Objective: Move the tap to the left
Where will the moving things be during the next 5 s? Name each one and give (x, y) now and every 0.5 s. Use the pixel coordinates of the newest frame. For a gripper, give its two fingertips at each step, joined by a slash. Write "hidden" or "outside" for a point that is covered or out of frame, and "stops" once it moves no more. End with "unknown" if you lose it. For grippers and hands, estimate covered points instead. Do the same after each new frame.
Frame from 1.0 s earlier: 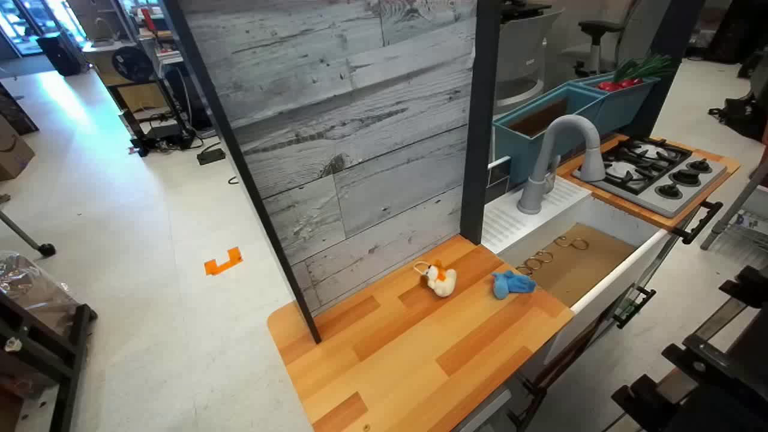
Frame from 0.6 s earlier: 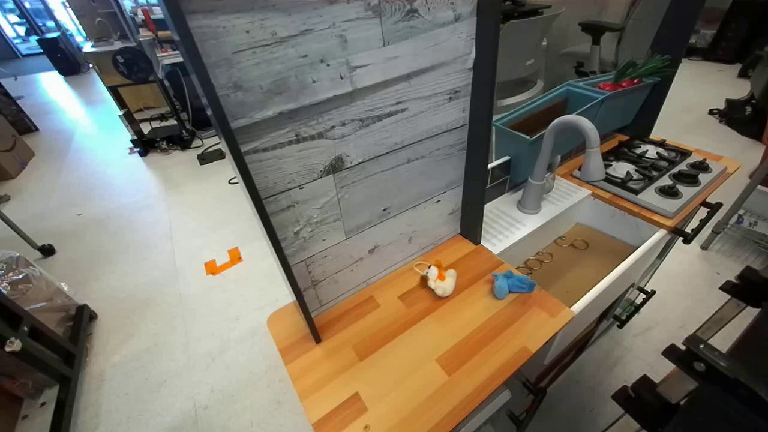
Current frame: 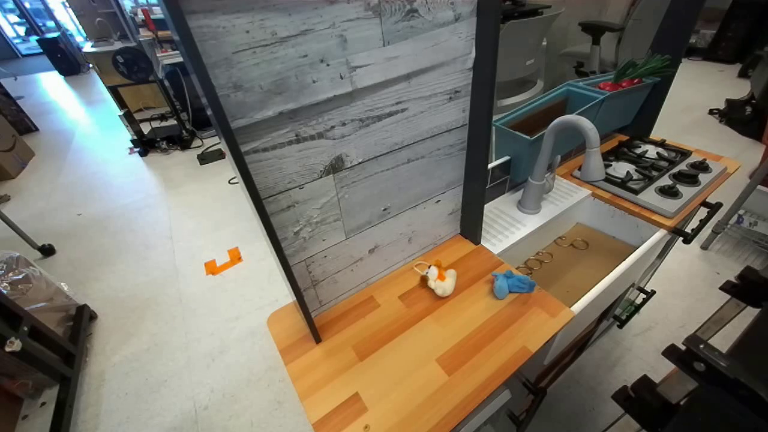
gripper: outside outside outside outside outside/(740, 64) (735, 97)/(682, 121) (689, 130)/(639, 153) (644, 142)/(597, 162) (616, 156)/(573, 175) (599, 177)/(558, 197) (594, 180)/(554, 202)

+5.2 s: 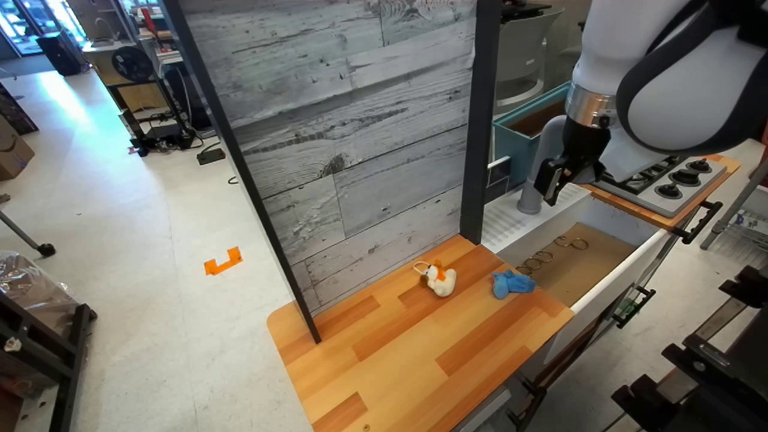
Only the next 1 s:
gripper: (591, 181)/(551, 203) (544, 206)/(504, 229) (522, 226)/(484, 254)

